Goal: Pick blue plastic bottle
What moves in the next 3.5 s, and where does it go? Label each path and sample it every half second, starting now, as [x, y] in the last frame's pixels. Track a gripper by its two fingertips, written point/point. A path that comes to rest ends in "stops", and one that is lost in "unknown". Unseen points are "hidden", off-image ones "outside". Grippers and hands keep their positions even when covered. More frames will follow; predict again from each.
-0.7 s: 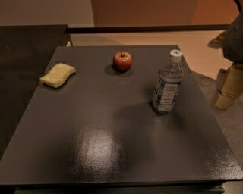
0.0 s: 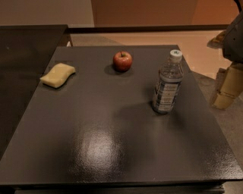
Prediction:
clear plastic bottle with blue label: [167, 83] [167, 83] [167, 83] [167, 83] [167, 83] [168, 81] [169, 71] [171, 61]
robot gripper: [213, 106]/[208, 45] [194, 101]/[196, 45] [175, 95]/[184, 45] [169, 96]/[177, 49] [164, 95]/[172, 54] [160, 87]/[167, 64] [160, 77]/[168, 54] [161, 68]/[170, 45]

